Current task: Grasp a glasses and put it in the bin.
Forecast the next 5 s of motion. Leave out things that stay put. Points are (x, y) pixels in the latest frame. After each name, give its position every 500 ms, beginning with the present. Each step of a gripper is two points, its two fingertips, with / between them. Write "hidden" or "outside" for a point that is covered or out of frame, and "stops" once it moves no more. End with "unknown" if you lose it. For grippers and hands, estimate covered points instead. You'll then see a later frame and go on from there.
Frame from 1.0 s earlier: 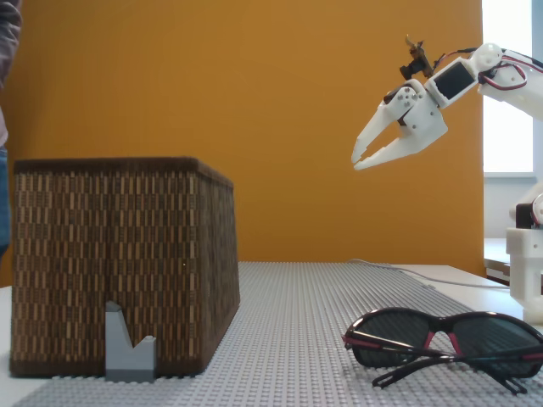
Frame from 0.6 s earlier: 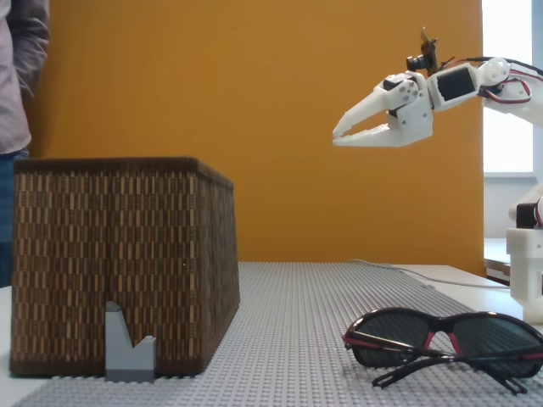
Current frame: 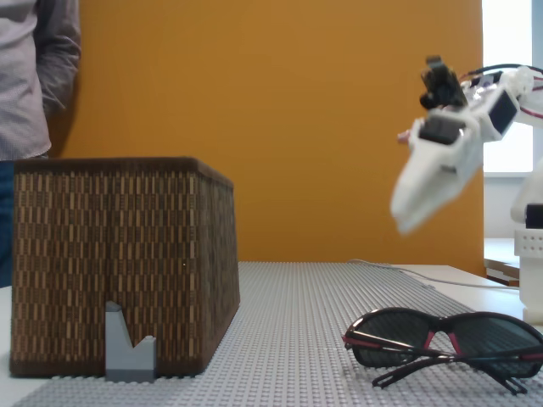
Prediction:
black and red sunglasses: (445, 345) (445, 345) (445, 345) (430, 339) (335, 268) (292, 137) (238, 104) (202, 142) (195, 165) hidden hidden
gripper: (398, 229)/(394, 219) (453, 298)/(443, 287) (464, 336)/(455, 328) (460, 352)/(460, 352) (368, 273)/(368, 273) (329, 140)/(329, 140) (273, 133)/(273, 133) (241, 157)/(241, 157) (231, 153)/(213, 130) (237, 131)/(222, 106) outside

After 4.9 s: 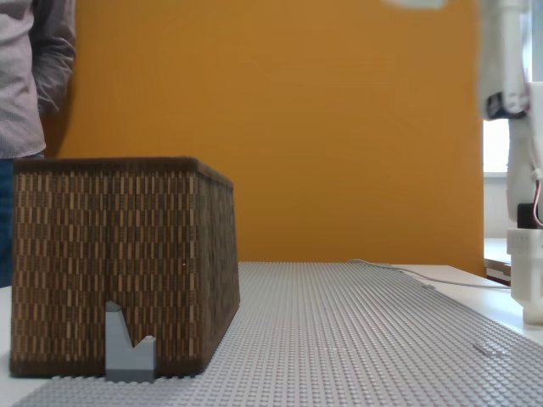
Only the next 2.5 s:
gripper: outside outside outside (373, 78)/(369, 54) (390, 147)/(389, 145) (392, 153)/(392, 153)

